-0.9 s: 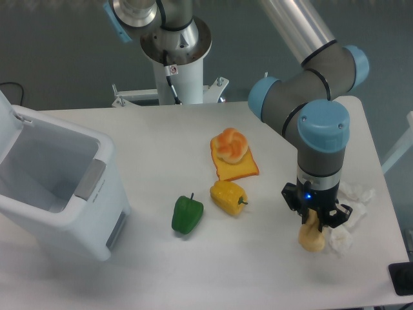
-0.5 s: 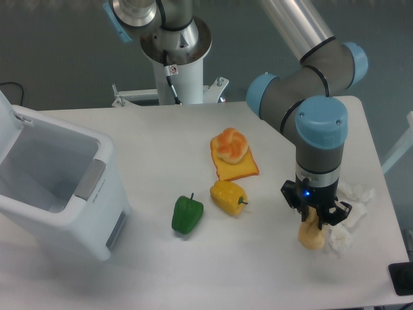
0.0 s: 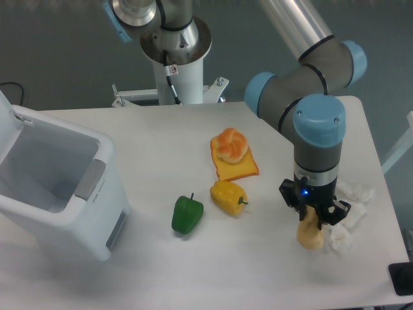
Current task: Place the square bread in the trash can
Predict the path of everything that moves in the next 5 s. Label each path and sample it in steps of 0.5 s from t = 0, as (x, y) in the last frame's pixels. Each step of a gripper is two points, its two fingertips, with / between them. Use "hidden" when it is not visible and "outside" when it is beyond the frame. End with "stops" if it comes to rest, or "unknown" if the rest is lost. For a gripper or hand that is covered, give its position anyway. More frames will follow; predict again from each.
pale round bread bun: (310, 233) (305, 227) (281, 220) (230, 220) (127, 195) (86, 200) (61, 197) (58, 214) hidden hidden hidden
gripper: (323, 229)/(305, 220) (317, 222)/(300, 214) (292, 211)/(276, 204) (239, 210)/(223, 205) (137, 185)/(119, 180) (62, 152)/(42, 146) (53, 143)/(14, 128) (65, 146)/(24, 132) (189, 155)/(144, 148) (273, 162)/(231, 152) (300, 168)/(266, 148)

